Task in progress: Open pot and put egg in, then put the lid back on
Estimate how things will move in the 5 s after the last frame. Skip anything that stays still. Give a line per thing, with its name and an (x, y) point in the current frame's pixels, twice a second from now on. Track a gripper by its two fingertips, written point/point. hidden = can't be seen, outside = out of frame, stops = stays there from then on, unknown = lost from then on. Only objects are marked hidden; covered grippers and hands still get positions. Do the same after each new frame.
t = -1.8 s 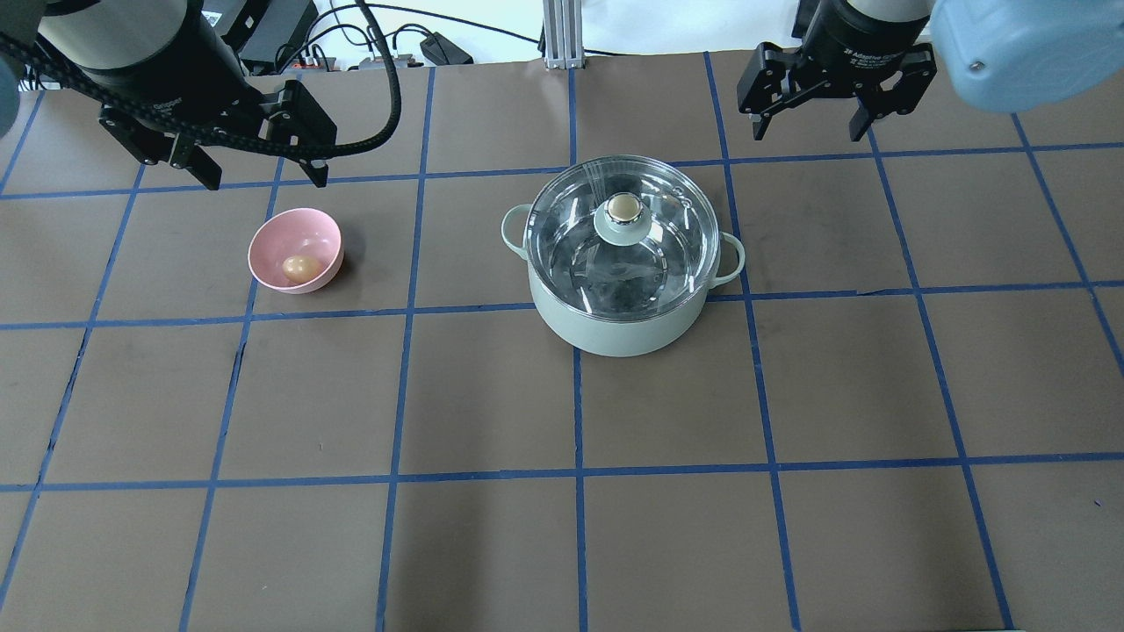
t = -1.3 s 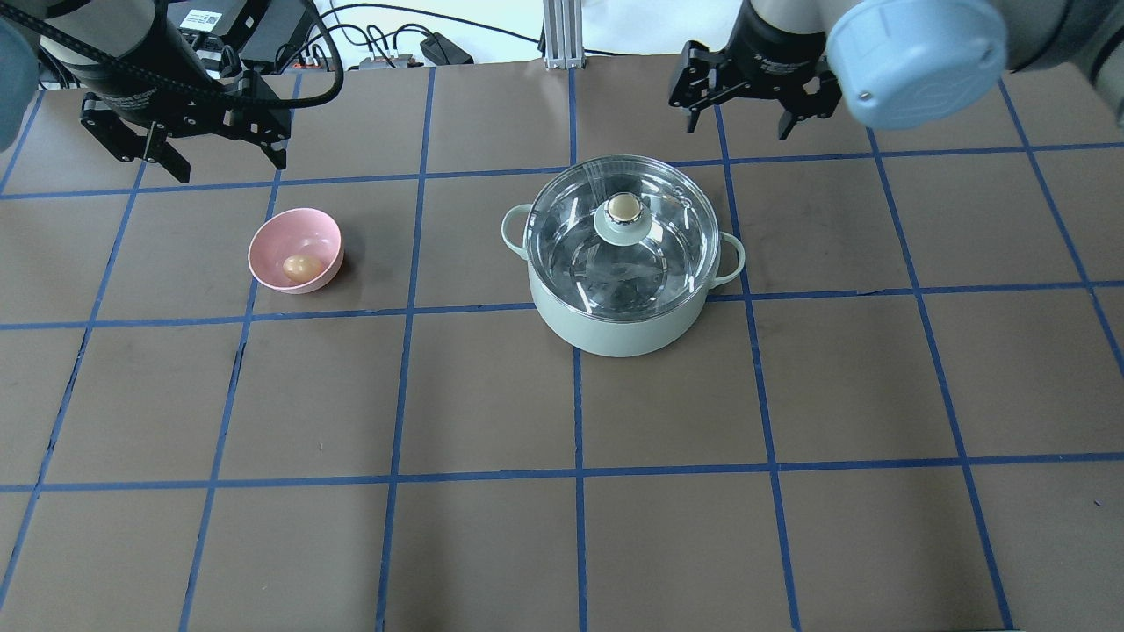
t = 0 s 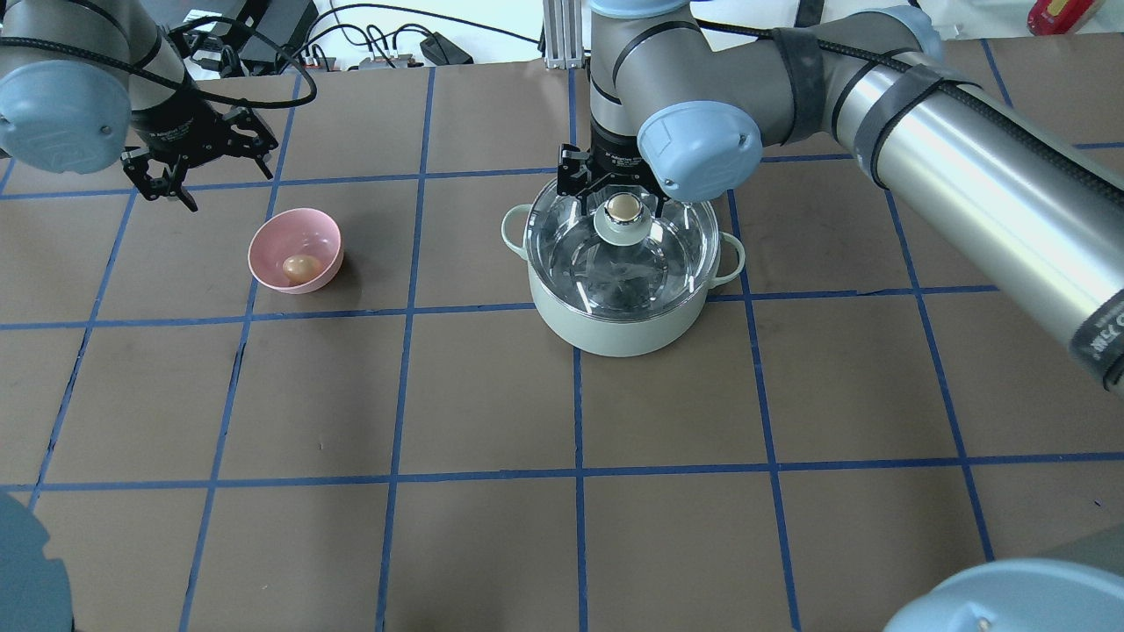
glass pot lid: (622, 237) (621, 236) (618, 228) (668, 202) (793, 178) (878, 176) (886, 178) (884, 182) (885, 185) (884, 190) (884, 195)
robot's left gripper: (198, 203)/(266, 174) (223, 244)/(274, 199) (250, 247)/(288, 199) (271, 266)/(298, 217) (277, 269)/(301, 220) (288, 272)/(310, 224) (291, 281)/(313, 233) (292, 280)/(315, 233) stops
robot's right gripper: (590, 215)/(658, 218) (605, 218)/(643, 220) (600, 207)/(639, 209) (635, 173)/(675, 175) (785, 148)/(827, 147) (872, 153)/(914, 146) (874, 156)/(915, 150) (870, 161)/(911, 155) (870, 162)/(910, 156) (866, 172)/(905, 165) (867, 176)/(906, 169)

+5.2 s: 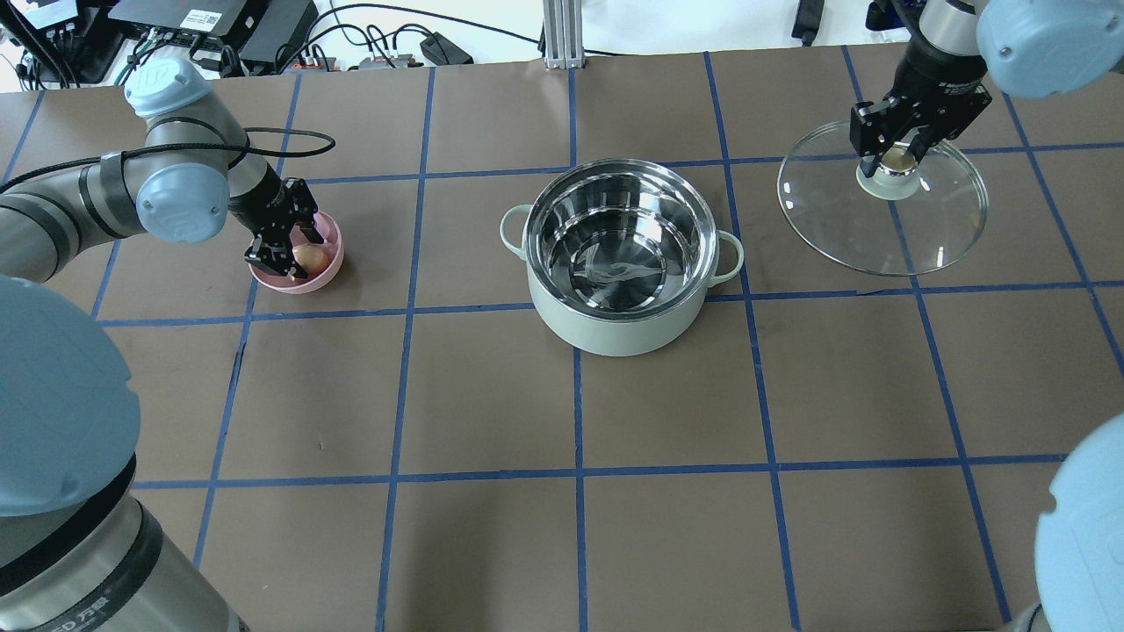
glass pot lid: (883, 197) (899, 193) (915, 190) stops
brown egg: (309, 258) (307, 255) (306, 251) (282, 230) (262, 212) (325, 164) (465, 166) (566, 209) (611, 232) (619, 244) (625, 254)
robot's left gripper: (301, 277)/(319, 239) (305, 269)/(316, 246) (303, 267)/(313, 243) (285, 245)/(295, 220) (258, 228)/(271, 202) (301, 182)/(318, 153) (457, 179)/(478, 150) (568, 222)/(593, 197) (599, 244)/(622, 221) (613, 261)/(633, 238) (614, 267)/(633, 244)
robot's right gripper: (871, 176)/(910, 169) (896, 172)/(935, 164) (905, 169)/(944, 161) stops

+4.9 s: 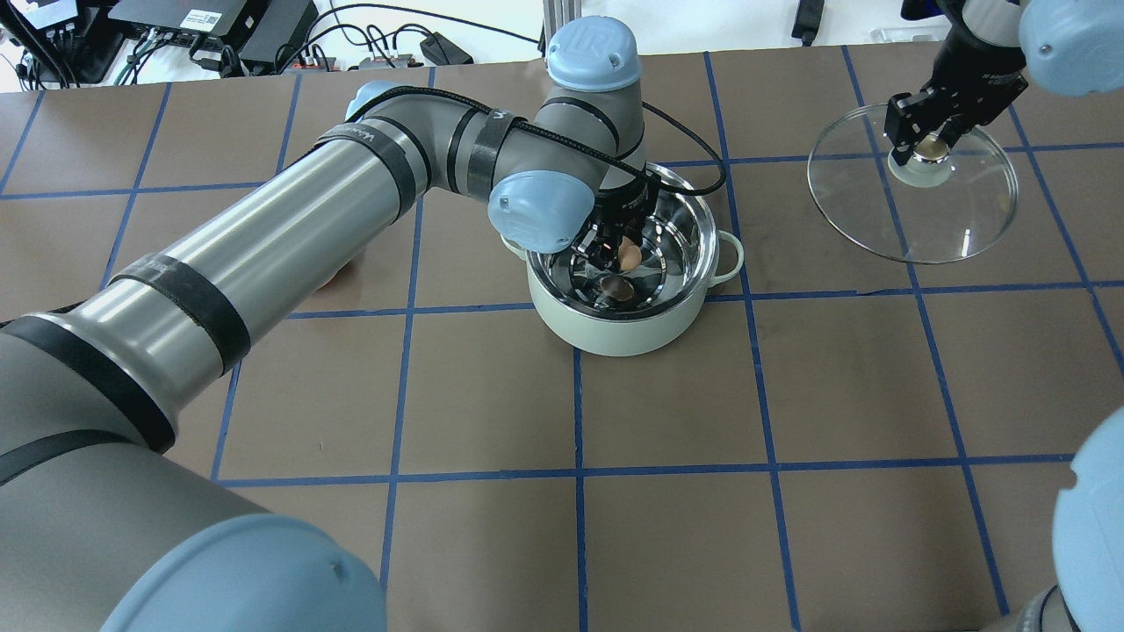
glass pot lid: (913, 183) (915, 181) (916, 180) (917, 177) (917, 175) (917, 174) (919, 166) (901, 161) (811, 169) (729, 180) (681, 203)
brown egg: (625, 253) (625, 256) (627, 258) (626, 261) (624, 263) (620, 272) (601, 285) (585, 295) stops
robot's left gripper: (614, 266)/(634, 243) (614, 269)/(633, 246) (616, 268)/(635, 246) (614, 275)/(633, 253) (612, 276)/(632, 253) (610, 274)/(633, 248) (606, 266)/(638, 228) (592, 243)/(633, 199) (483, 202)/(544, 157) (349, 155)/(433, 122) (202, 145)/(301, 137)
robot's right gripper: (904, 163)/(942, 154) (906, 161)/(944, 152) (907, 160)/(945, 150) (907, 157)/(945, 147) (907, 155)/(945, 145) (906, 155)/(944, 144) (908, 152)/(946, 141) (910, 138)/(950, 128) (827, 130)/(871, 123) (699, 158)/(742, 155) (612, 189)/(652, 187)

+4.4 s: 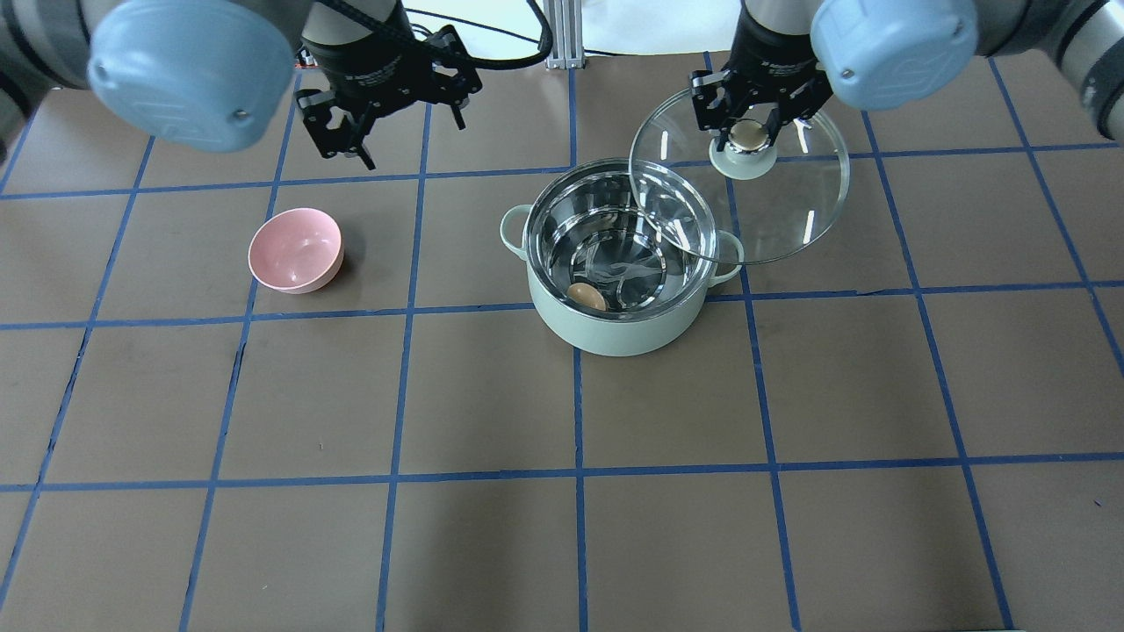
glass pot lid: (739, 176) (690, 199) (642, 222) (618, 237) stops
robot's left gripper: (378, 162)/(457, 124) (225, 140)/(322, 126) (179, 161)/(278, 162) (215, 148)/(309, 147) (238, 150)/(331, 153) (247, 155)/(340, 156) (250, 162)/(343, 154) stops
robot's right gripper: (725, 149)/(768, 145) (622, 183)/(663, 181) (598, 206)/(637, 203) (598, 222)/(637, 219) stops

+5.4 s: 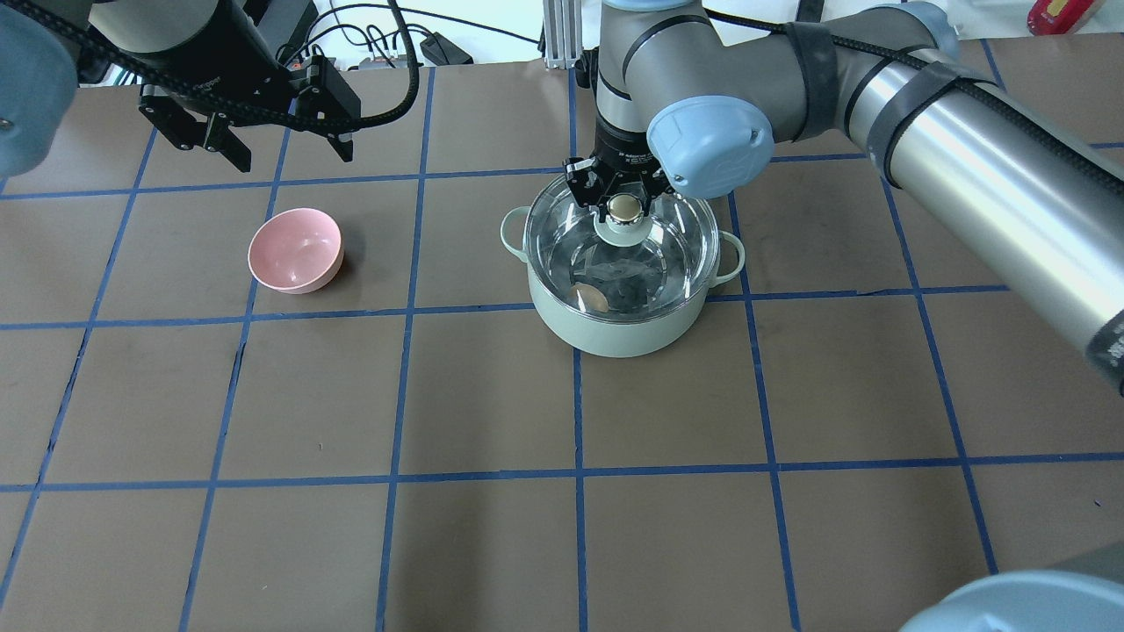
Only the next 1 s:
robot's right gripper: (606, 224)/(644, 218) (608, 203)/(676, 193) (666, 179)/(748, 170)

